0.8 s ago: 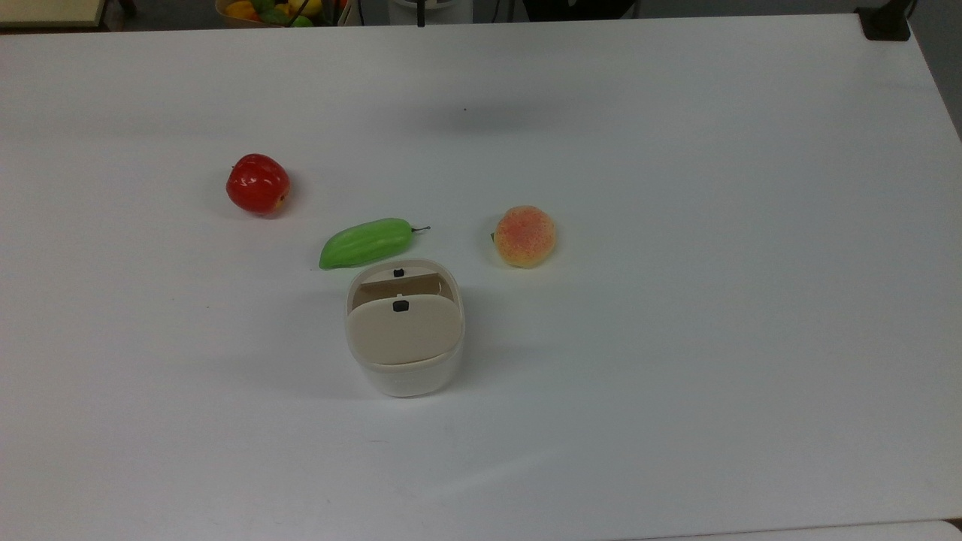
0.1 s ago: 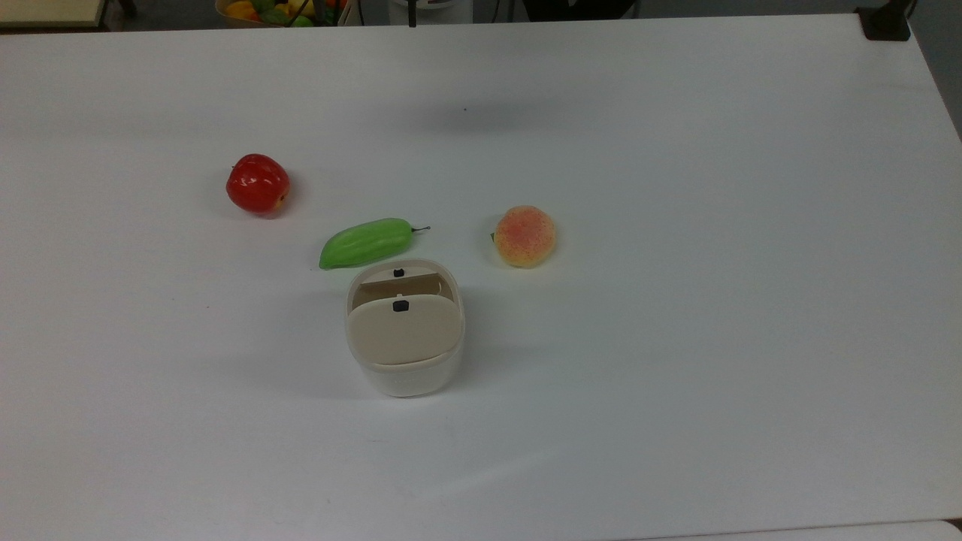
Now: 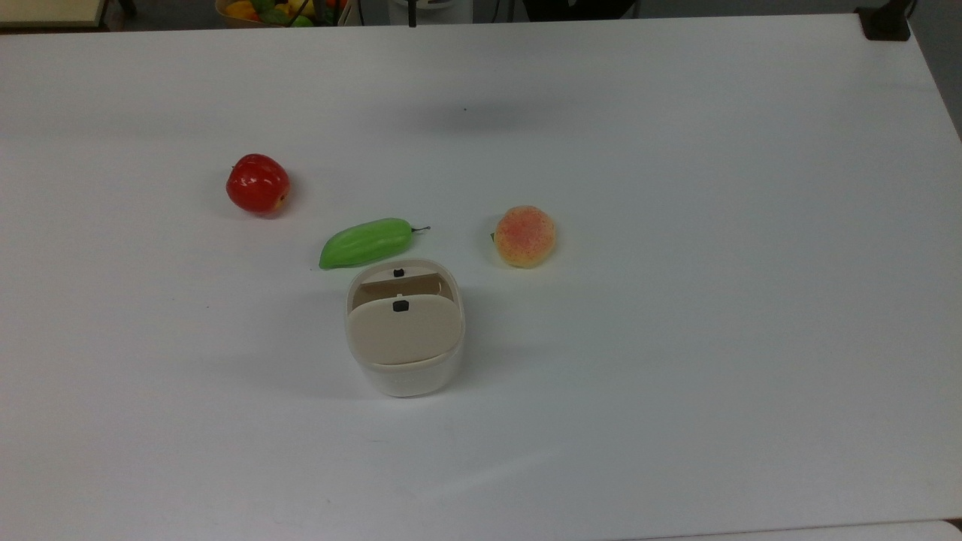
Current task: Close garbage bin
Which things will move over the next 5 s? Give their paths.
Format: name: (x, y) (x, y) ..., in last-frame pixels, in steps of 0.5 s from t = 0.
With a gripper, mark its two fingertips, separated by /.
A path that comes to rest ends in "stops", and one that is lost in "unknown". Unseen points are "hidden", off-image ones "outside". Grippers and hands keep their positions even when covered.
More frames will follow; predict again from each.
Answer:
gripper: (326, 19)/(409, 25) (327, 19)/(408, 26) (362, 31)/(376, 32) (366, 60)/(367, 60) (362, 172)/(363, 173) (365, 262)/(366, 263) (378, 324)/(379, 324) (396, 320)/(397, 320) (392, 285)/(392, 285) (394, 275)/(395, 275) (399, 287)/(399, 287)

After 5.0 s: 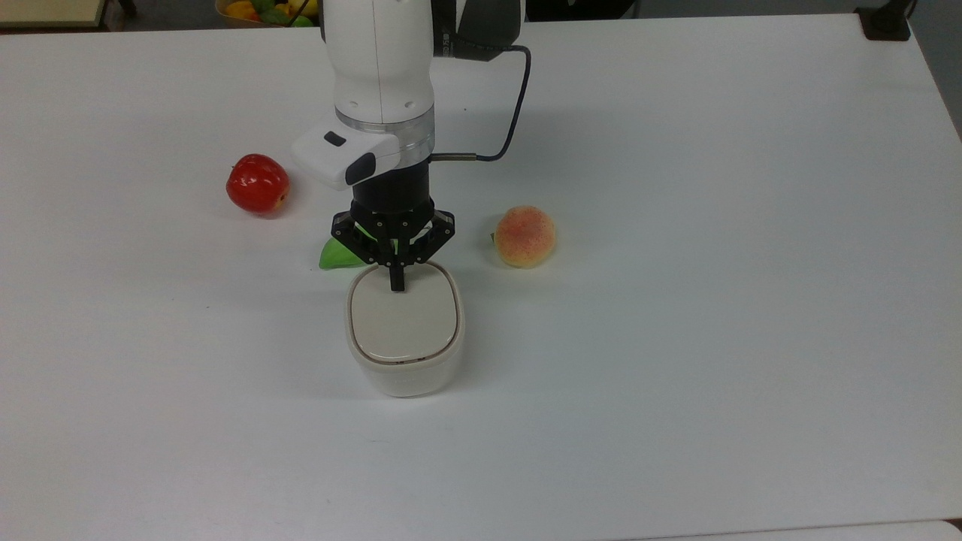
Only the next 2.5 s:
gripper: (399, 288)/(399, 288) (399, 290)/(400, 290) (399, 289)/(400, 289) (395, 225)/(396, 225) (379, 85)/(380, 85) (349, 42)/(365, 43)

